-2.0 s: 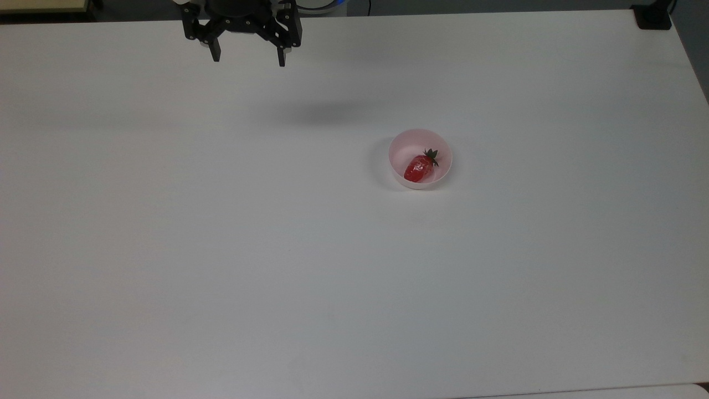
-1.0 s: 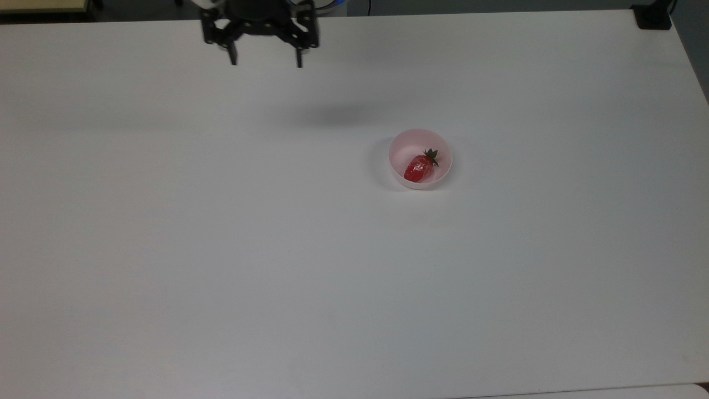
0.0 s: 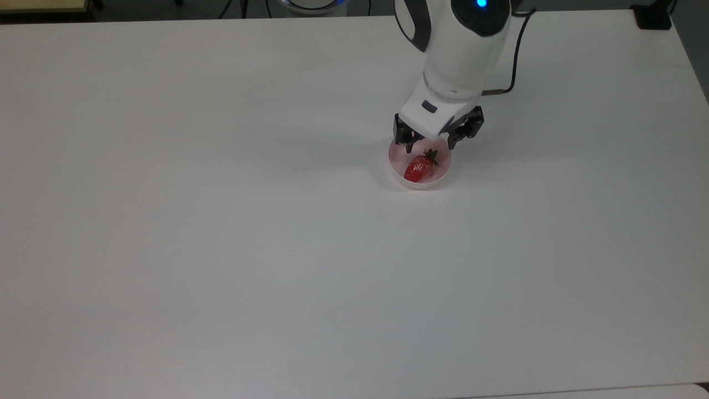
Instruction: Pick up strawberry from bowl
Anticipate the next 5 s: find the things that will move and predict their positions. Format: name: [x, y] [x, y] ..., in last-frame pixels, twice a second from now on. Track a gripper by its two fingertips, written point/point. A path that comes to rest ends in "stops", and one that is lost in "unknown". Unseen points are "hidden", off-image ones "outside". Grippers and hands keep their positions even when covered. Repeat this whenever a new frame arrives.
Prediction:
red strawberry: [421, 166] [420, 165] [416, 163] [410, 158] [409, 157] [408, 161] [411, 161] [416, 157] [422, 161] stops
translucent pink bowl: [420, 158] [418, 156] [414, 152] [406, 147] [404, 146] [409, 149] [416, 151] [428, 148] stops
gripper: [405, 166]/[445, 164] [403, 177]/[440, 176] [398, 180]/[434, 179] [392, 178]/[432, 178] [373, 162]/[411, 162] [372, 171]/[410, 171] [377, 176]/[411, 176] [384, 175]/[422, 175] [393, 173]/[430, 171] [399, 171]/[436, 169] [400, 172]/[435, 167]

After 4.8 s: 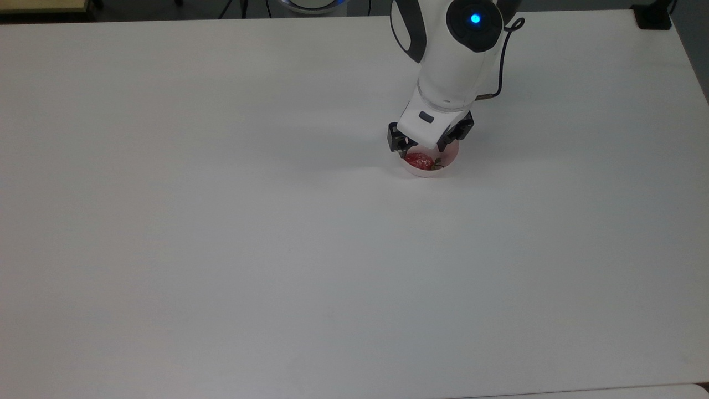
red strawberry: [423, 161] [431, 156] [435, 151] [435, 151] [435, 151] [435, 151] [435, 151] [440, 150] [442, 150] [444, 151] [448, 140]
translucent pink bowl: [428, 147] [433, 141] [438, 137] stops
gripper: [398, 172]/[434, 168] [405, 172]/[439, 166] [407, 171]/[442, 165] [408, 163]/[443, 156] [419, 160]/[451, 152] [415, 163]/[447, 155] [413, 167]/[444, 158] [415, 169]/[441, 161] [421, 168]/[433, 164] [424, 168]/[436, 165] [427, 161]/[439, 157]

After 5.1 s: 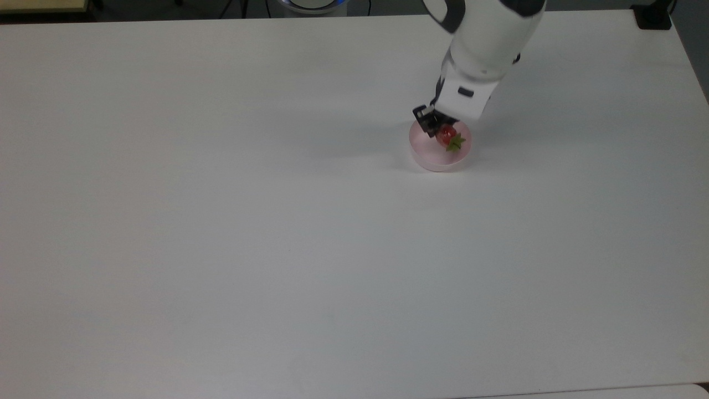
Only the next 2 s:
red strawberry: [449, 136] [378, 147] [270, 165] [255, 180] [273, 180]
gripper: [427, 154]/[440, 150] [369, 155]/[383, 152] [241, 161]/[256, 160] [228, 185]/[249, 183] [201, 123]/[259, 132]

